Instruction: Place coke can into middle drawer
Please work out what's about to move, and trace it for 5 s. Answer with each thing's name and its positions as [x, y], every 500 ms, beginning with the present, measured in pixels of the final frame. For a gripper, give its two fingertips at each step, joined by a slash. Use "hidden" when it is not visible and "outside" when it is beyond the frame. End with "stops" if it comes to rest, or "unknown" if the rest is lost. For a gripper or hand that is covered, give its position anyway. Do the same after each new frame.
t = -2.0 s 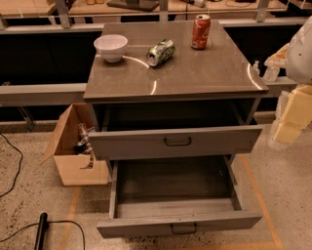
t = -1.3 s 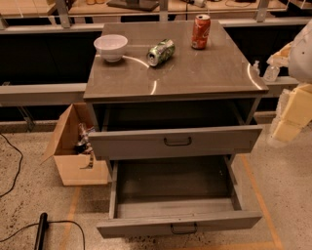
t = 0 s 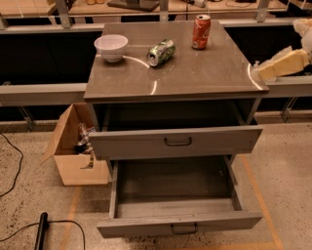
robot gripper: [253, 74]/[294, 23] [234, 51]/[281, 12] [227, 44]/[275, 10] [215, 49]/[263, 23] [207, 50]/[252, 28] [199, 48]/[243, 29] [191, 46]/[234, 28] [185, 42]/[225, 24] [181, 39]/[216, 23] [186, 36]/[205, 26] [189, 34]/[203, 25]

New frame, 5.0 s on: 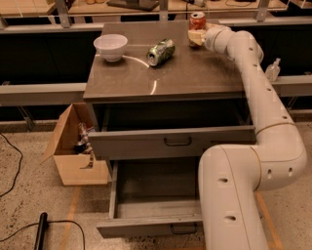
red coke can: [197, 29] [209, 25] [217, 25] [221, 28] [226, 31] [226, 31] [229, 32] [218, 54] [197, 90] [195, 105] [192, 118]
robot gripper: [189, 34]/[203, 25] [201, 30]/[216, 21] [208, 31]/[224, 21] [213, 34]/[229, 23] [218, 38]/[234, 26] [218, 38]/[235, 27] [221, 40]/[238, 28] [211, 62]/[229, 50] [192, 98]/[208, 85] [188, 116]/[205, 100] [185, 129]/[201, 113]

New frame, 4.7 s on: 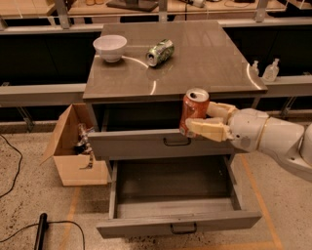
red coke can: [194, 113] [190, 121] [179, 142] [164, 164] [156, 176] [153, 184] [153, 187] [155, 189] [157, 189] [158, 189] [155, 190]
robot gripper: [187, 124]/[204, 107] [184, 132]/[200, 116] [172, 153]/[188, 136] [157, 176]/[173, 157] [150, 187]/[164, 167] [148, 196]/[158, 174] [150, 198]/[158, 177] [151, 198]/[160, 178] [152, 199]/[163, 177] [153, 199]/[165, 177] [159, 202]/[176, 177]

